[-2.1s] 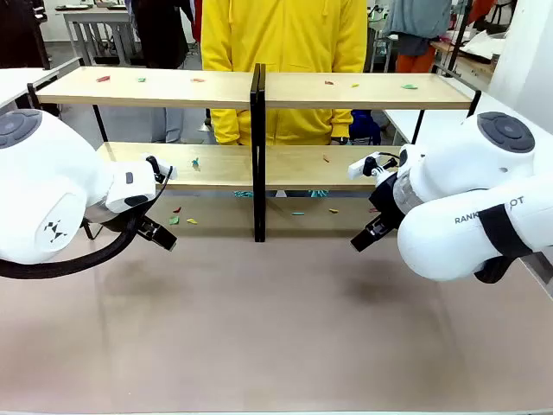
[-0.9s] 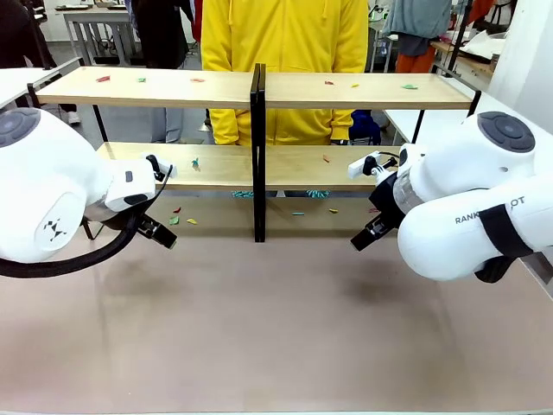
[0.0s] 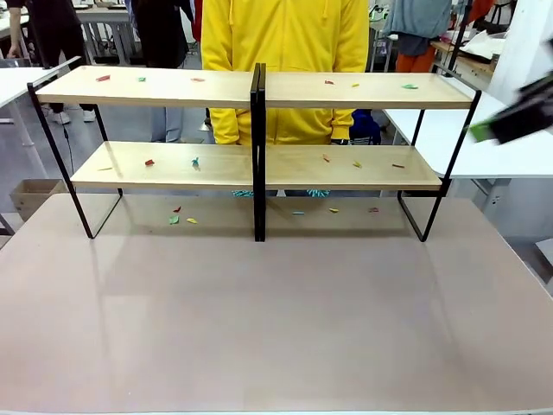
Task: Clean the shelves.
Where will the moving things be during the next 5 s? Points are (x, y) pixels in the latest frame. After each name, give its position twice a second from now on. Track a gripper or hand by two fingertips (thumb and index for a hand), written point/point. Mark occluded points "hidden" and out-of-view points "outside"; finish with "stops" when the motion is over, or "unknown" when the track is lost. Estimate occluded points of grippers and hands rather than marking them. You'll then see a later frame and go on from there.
turquoise microfiber duster: (244, 192) (263, 135) (283, 77) (298, 31) hidden hidden (237, 1) (215, 5) (203, 9) (208, 13) (211, 13)
hand on the left: (239, 169)/(233, 177) (246, 115)/(248, 128) (254, 62)/(262, 79) (259, 19)/(273, 40) outside outside (236, 0)/(222, 0) (241, 3)/(221, 5) (246, 7)/(222, 11) (248, 10)/(224, 15) (251, 10)/(226, 16)
robot's left gripper: outside outside outside outside outside outside outside outside outside outside/(90, 4) outside/(138, 8)
robot's right gripper: (526, 98)/(477, 132) outside/(528, 128) outside/(532, 122) outside outside stops

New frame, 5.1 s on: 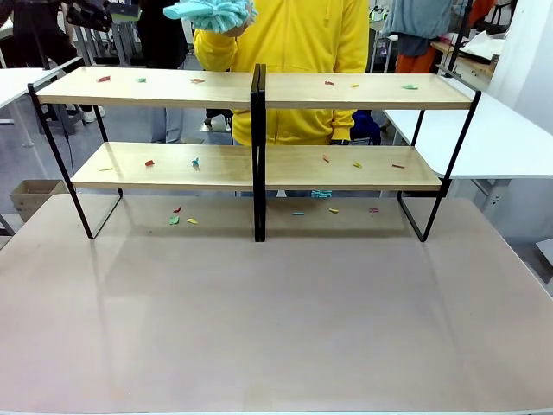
turquoise microfiber duster: (320, 192) (320, 192) (320, 192) (320, 192) (320, 192) (320, 192) (288, 193) hidden hidden hidden (245, 186)
hand on the left: (251, 10)/(226, 16) (251, 11)/(226, 17) (251, 12)/(227, 18) (252, 13)/(228, 19) (261, 30)/(242, 38) (281, 74)/(276, 85) outside (235, 192)/(229, 195) (237, 192)/(231, 195) (238, 181)/(231, 186) (235, 151)/(229, 160)
hand on the right: (331, 169)/(336, 178) (331, 169)/(336, 178) (331, 169)/(336, 178) (332, 169)/(337, 179) (334, 170)/(339, 179) (338, 171)/(343, 181) (337, 184)/(342, 191) (336, 191)/(341, 196) (335, 191)/(340, 197) (333, 183)/(337, 190) (331, 166)/(334, 177)
robot's left gripper: outside/(142, 18) outside/(175, 40) outside/(197, 42) (210, 7)/(206, 25) (209, 12)/(207, 22) (198, 4)/(196, 11) outside outside outside outside outside

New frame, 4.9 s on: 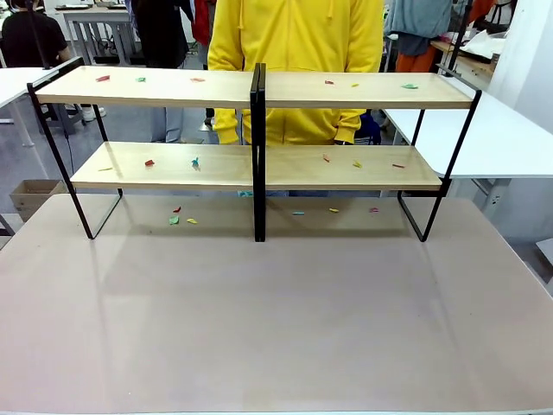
turquoise microfiber duster: hidden (50, 117) (60, 171) (78, 260) (76, 246) (77, 241) (78, 235) (79, 230) (80, 225) (81, 220) (82, 215)
turquoise microfiber duster: (245, 192) (238, 146) (237, 149) (240, 192) (214, 194) (211, 193) (209, 193) (206, 192) (203, 191) (200, 191) (197, 190)
hand on the left: (237, 166)/(230, 175) (231, 102)/(224, 111) (236, 105)/(229, 113) (247, 147)/(240, 153) (227, 150)/(219, 156) (225, 150)/(216, 155) (223, 149)/(213, 154) (221, 148)/(211, 154) (219, 147)/(208, 153) (216, 146)/(206, 153) (214, 145)/(203, 152)
hand on the right: (330, 171)/(334, 182) (338, 158)/(340, 169) (338, 154)/(341, 165) (331, 152)/(334, 163) (329, 152)/(332, 163) (328, 152)/(331, 163) stops

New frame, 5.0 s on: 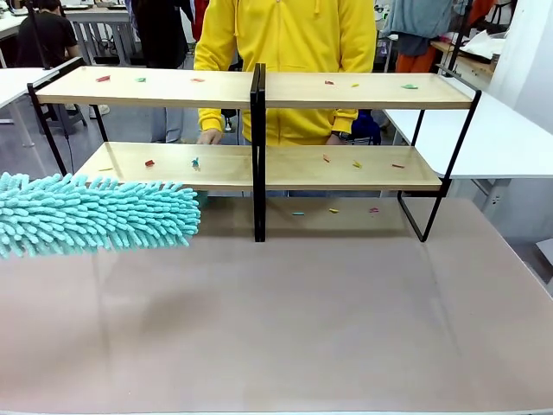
turquoise microfiber duster: (82, 215) (73, 118) (82, 35) (116, 13) (111, 16) (106, 38) (101, 60) (95, 75) (87, 59) (79, 43) (61, 18)
turquoise microfiber duster: (197, 190) (229, 192) (240, 195) hidden (245, 193) (259, 192) (272, 190) (292, 189) (334, 189) (376, 190) (393, 189)
red paper scrap: (103, 79) hidden (103, 79) (103, 79) (103, 79) hidden hidden hidden hidden (108, 233) (108, 233)
small green paper scrap: (141, 80) hidden (141, 80) (141, 80) (141, 80) hidden hidden hidden hidden (112, 231) (112, 231)
orange paper scrap: (198, 80) (198, 80) (198, 80) (198, 80) (198, 80) hidden hidden hidden hidden (93, 76) (93, 76)
hand on the left: (214, 145)/(203, 152) (229, 164)/(221, 172) (230, 182)/(223, 189) (227, 189)/(221, 194) (236, 177)/(229, 185) (256, 164)/(249, 172) (277, 151)/(270, 159) (300, 141)/(292, 149) (332, 144)/(324, 150) (363, 146)/(355, 152) (376, 144)/(368, 151)
hand on the right: (325, 154)/(327, 164) (324, 163)/(328, 174) (325, 175)/(329, 184) (329, 188)/(334, 194) (332, 176)/(336, 185) (338, 169)/(341, 179) (344, 163)/(347, 173) (348, 157)/(351, 168) outside outside outside
robot's left gripper: outside outside outside (35, 1)/(35, 12) (113, 15)/(109, 23) (152, 90)/(146, 94) (134, 103)/(128, 106) (74, 100)/(67, 102) (34, 61)/(26, 64) (53, 70)/(45, 73) (18, 26)/(14, 30)

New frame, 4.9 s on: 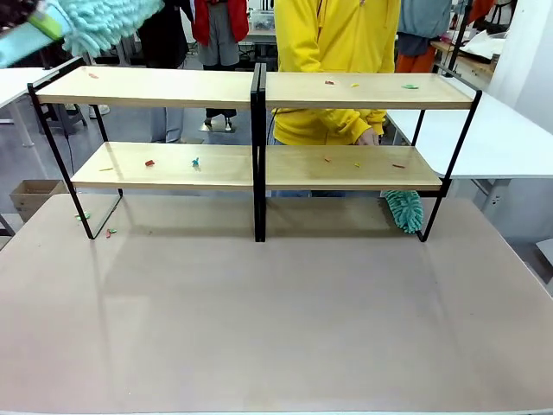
turquoise microfiber duster: (73, 22) (13, 3) hidden (48, 14) (62, 50) (50, 77) (9, 31) (17, 31) (39, 17) hidden hidden
turquoise microfiber duster: (393, 189) (394, 188) (370, 175) (290, 188) (363, 187) (390, 177) (365, 163) (320, 177) (278, 193) hidden (309, 51)
orange paper scrap: (93, 76) (93, 76) (93, 76) (93, 76) hidden hidden (74, 228) stops
hand on the left: (377, 145)/(368, 152) (374, 140)/(367, 147) (349, 136)/(342, 144) (310, 142)/(301, 149) (349, 141)/(342, 148) (368, 133)/(365, 144) (340, 128)/(337, 137) (284, 141)/(278, 151) outside (252, 190)/(247, 195) (264, 48)/(257, 57)
hand on the right: outside outside outside outside outside outside outside outside (342, 192)/(349, 195) (349, 192)/(356, 195) (351, 177)/(356, 186)
robot's left gripper: (49, 34)/(43, 38) outside outside outside (25, 73)/(18, 75) (5, 97)/outside outside outside outside outside outside

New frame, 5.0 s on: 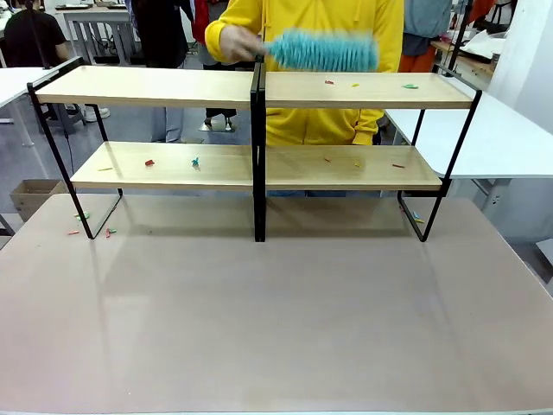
turquoise microfiber duster: hidden hidden (59, 106) (101, 266) (99, 315) (186, 271) (212, 270) (285, 227) (296, 192) (296, 187) (311, 179)
turquoise microfiber duster: (309, 51) (288, 41) (285, 44) (318, 58) (365, 61) (396, 64) (408, 66) (432, 62) (436, 29) hidden hidden
red paper scrap: (329, 82) (329, 82) (329, 82) (329, 82) hidden hidden hidden hidden (472, 228) stops
small yellow paper scrap: (355, 85) (355, 85) (355, 85) (355, 85) hidden hidden hidden hidden (470, 225) stops
green paper scrap: (410, 86) (410, 86) (410, 86) (410, 86) (410, 86) hidden hidden hidden (466, 227) stops
hand on the left: (264, 48)/(257, 57) (273, 31)/(264, 40) (294, 23)/(283, 32) (327, 28)/(318, 39) (353, 35)/(345, 48) (376, 40)/(369, 52) (387, 41)/(379, 54) (396, 35)/(394, 49) (381, 45)/(370, 55) outside outside
hand on the right: (351, 177)/(356, 186) (358, 175)/(364, 184) (364, 173)/(369, 182) (366, 173)/(372, 182) outside outside outside outside outside outside (353, 190)/(357, 195)
robot's left gripper: outside outside outside outside outside (149, 279)/(146, 277) (178, 281)/(174, 280) (267, 249)/(260, 250) (298, 221)/(290, 223) (302, 208)/(294, 210) (315, 203)/(308, 204)

